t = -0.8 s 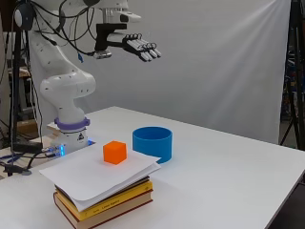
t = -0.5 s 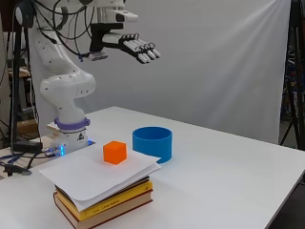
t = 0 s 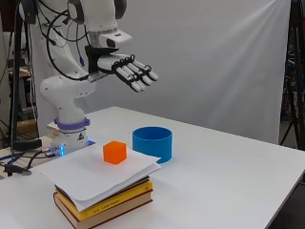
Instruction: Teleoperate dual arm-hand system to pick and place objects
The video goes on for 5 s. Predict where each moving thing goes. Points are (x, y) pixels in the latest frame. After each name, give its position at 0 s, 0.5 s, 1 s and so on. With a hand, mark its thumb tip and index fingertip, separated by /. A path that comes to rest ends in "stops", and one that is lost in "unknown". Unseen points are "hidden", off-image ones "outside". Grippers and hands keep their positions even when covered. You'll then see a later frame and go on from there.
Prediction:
orange cube: (115, 152) (115, 152) (115, 153) (118, 145) (133, 112) (150, 85) (152, 100) (154, 114) (160, 138) (163, 149) (163, 149)
blue cylindrical container: (152, 145) (152, 145) (152, 145) (152, 145) (152, 145) (152, 145) (152, 145) (152, 145) (158, 146) (161, 147) (161, 147)
five-fingered robot hand: (145, 75)/(157, 79) (144, 97)/(153, 105) (140, 120)/(146, 132) (135, 132)/(140, 142) (143, 106)/(151, 108) (156, 80)/(167, 80) (158, 95)/(168, 97) (160, 111)/(169, 114) (171, 116)/(181, 118) (179, 90)/(192, 90) (172, 58)/(185, 57)

